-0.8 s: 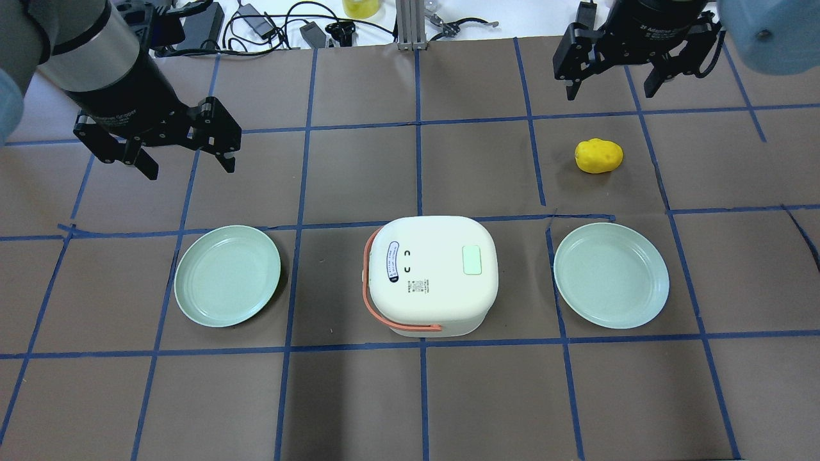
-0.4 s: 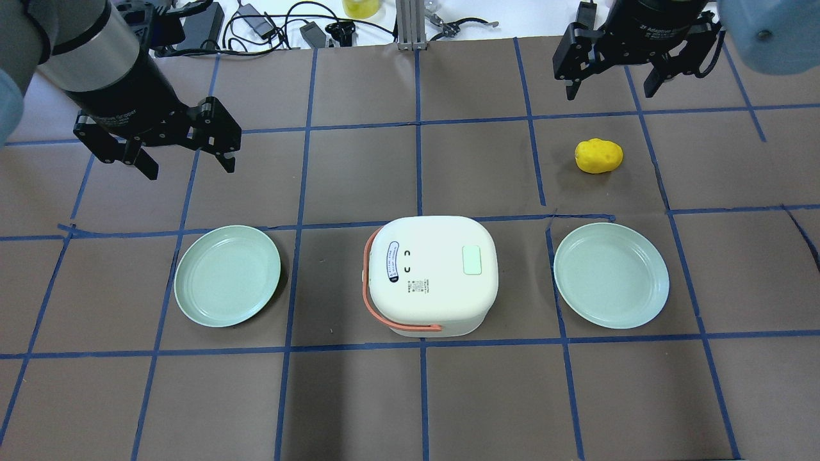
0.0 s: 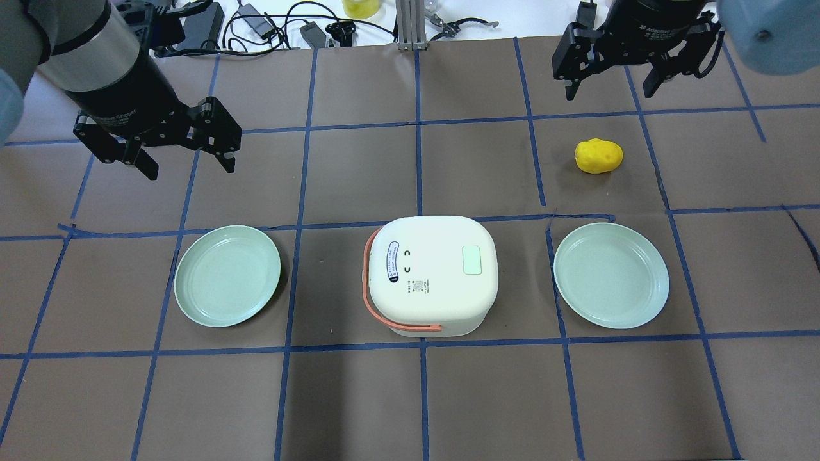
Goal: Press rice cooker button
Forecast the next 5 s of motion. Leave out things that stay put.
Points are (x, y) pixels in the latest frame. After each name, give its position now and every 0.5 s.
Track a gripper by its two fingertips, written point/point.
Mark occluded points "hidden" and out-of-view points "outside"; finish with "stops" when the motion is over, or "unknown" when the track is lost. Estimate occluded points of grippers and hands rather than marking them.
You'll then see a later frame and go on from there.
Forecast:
white rice cooker lid: (433, 270) (433, 270) (433, 270) (433, 270) (433, 270) (433, 270) (433, 270) (433, 270) (431, 265) (427, 254) (374, 244)
robot's right gripper: (572, 92)/(645, 90) (573, 93)/(645, 90) (568, 99)/(638, 96) (539, 156)/(570, 155) (511, 217)/(511, 217) (493, 253)/(493, 253) (480, 261)/(480, 261) (477, 260)/(477, 260) (471, 240)/(481, 241) (478, 164)/(538, 169) (542, 119)/(611, 118)

